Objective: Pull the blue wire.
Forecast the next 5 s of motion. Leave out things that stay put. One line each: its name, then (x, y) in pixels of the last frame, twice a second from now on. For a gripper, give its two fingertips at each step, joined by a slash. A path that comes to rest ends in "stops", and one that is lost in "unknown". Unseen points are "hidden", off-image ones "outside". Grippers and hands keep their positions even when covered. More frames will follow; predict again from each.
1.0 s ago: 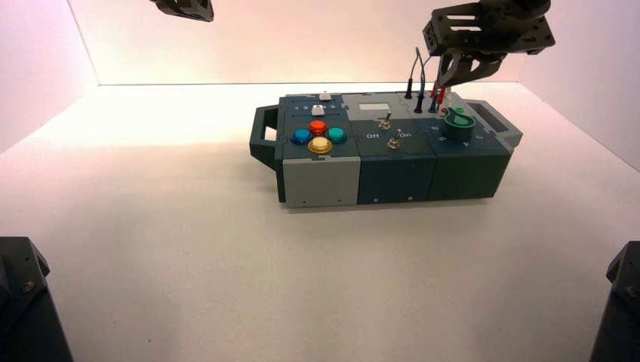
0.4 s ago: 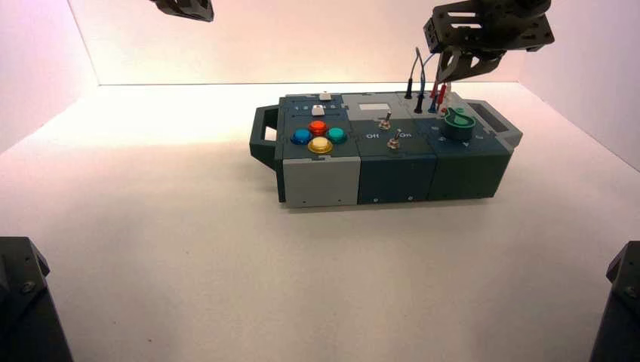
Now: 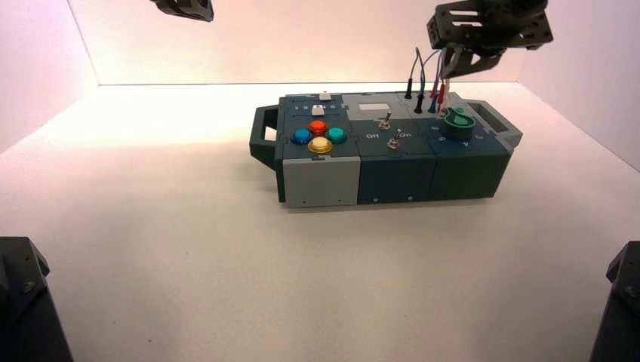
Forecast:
robot's right gripper: (446, 70)/(460, 70) (439, 67)/(458, 67) (444, 64)/(463, 64) (440, 58)/(460, 58) (438, 61)/(457, 62) (432, 72)/(451, 73) (428, 78)/(447, 78) (432, 78)/(451, 78) (437, 71)/(456, 71) (439, 70)/(458, 70) (441, 73)/(460, 73)

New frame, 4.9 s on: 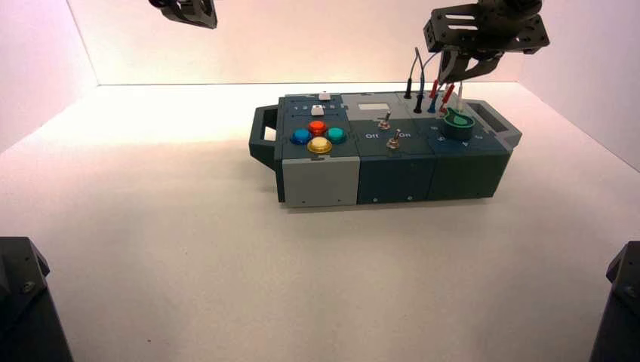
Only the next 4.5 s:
white wire: (455, 84) (452, 84) (452, 84) (454, 85) (455, 85) (457, 85) (455, 80) (448, 78) (442, 77) (436, 80)
robot's right gripper: (441, 73)/(460, 73) (443, 78)/(462, 78) (442, 78)/(462, 78) (437, 81)/(456, 82) (430, 72)/(449, 73) (439, 76)/(439, 76) (443, 74)/(443, 74) (451, 38)/(451, 38) (438, 27)/(469, 28) (442, 24)/(473, 24)

